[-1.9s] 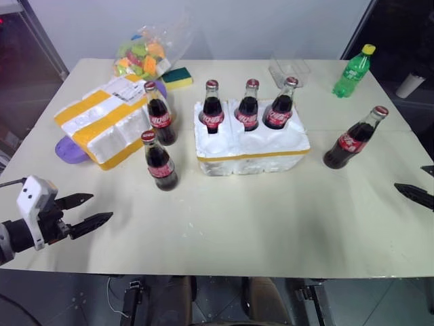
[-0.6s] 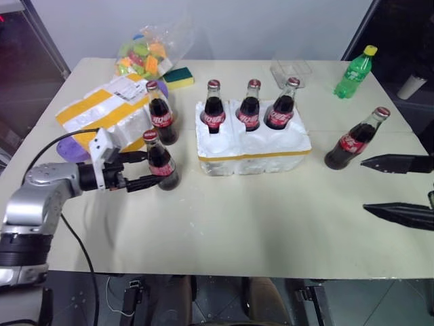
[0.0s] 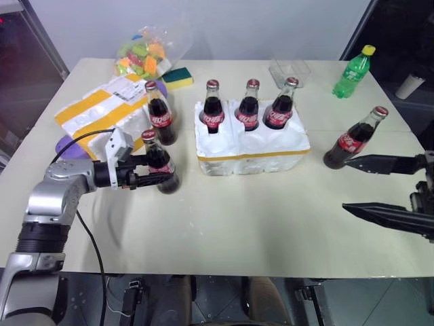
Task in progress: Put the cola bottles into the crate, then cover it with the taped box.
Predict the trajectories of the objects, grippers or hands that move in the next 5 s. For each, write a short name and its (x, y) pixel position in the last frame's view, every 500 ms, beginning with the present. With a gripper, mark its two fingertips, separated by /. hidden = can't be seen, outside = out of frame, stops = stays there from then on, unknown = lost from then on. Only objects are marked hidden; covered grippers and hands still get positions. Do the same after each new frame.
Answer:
glass cola bottle: (161, 164) (194, 112) (254, 104) (260, 134) (256, 133) stops
glass cola bottle: (161, 116) (161, 116) (161, 116) (161, 116) (161, 116) (161, 116) (161, 116) (164, 114) (155, 99) (191, 107) (217, 125)
left gripper: (161, 158)/(174, 175) (198, 109)/(212, 136) (257, 102)/(268, 119) (249, 123)/(260, 145) (195, 107)/(213, 133) (162, 112)/(184, 132) (155, 113)/(182, 120) (159, 116)/(180, 125) (148, 101)/(173, 108) (191, 111)/(208, 124) (219, 122)/(231, 138)
right gripper: (344, 162)/(342, 205) (336, 164)/(330, 202) (333, 167)/(323, 201) (333, 163)/(320, 195) (331, 149)/(315, 179) (324, 143)/(308, 174) (322, 139)/(305, 169) (334, 131)/(314, 160) (334, 138)/(313, 165) (337, 141)/(315, 167) (342, 143)/(318, 168)

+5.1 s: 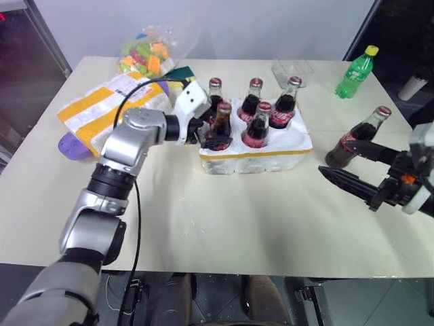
glass cola bottle: (353, 140) (353, 140) (353, 140) (347, 120) (339, 94) (297, 121) (291, 129) stops
white foam box with yellow tape: (113, 119) (113, 119) (113, 119) (113, 119) (113, 119) (113, 119) (113, 119) (113, 119) (113, 119) (114, 113) (143, 69)
left gripper: (220, 125)/(233, 140) (195, 111)/(203, 143) (212, 138)/(220, 175) (213, 133)/(223, 168) (210, 128)/(222, 162) (206, 124)/(220, 157) (136, 123)/(161, 153) (82, 133)/(106, 155) (78, 135)/(97, 150) (73, 132)/(88, 145) (83, 93)/(98, 110)
right gripper: (344, 143)/(318, 168) (399, 157)/(363, 162) (373, 144)/(344, 149) (355, 119)/(328, 126) (337, 92)/(311, 102) (297, 119)/(275, 132) (319, 105)/(298, 123) (346, 105)/(327, 131) (342, 116)/(327, 147) (340, 124)/(327, 159) (345, 130)/(330, 161)

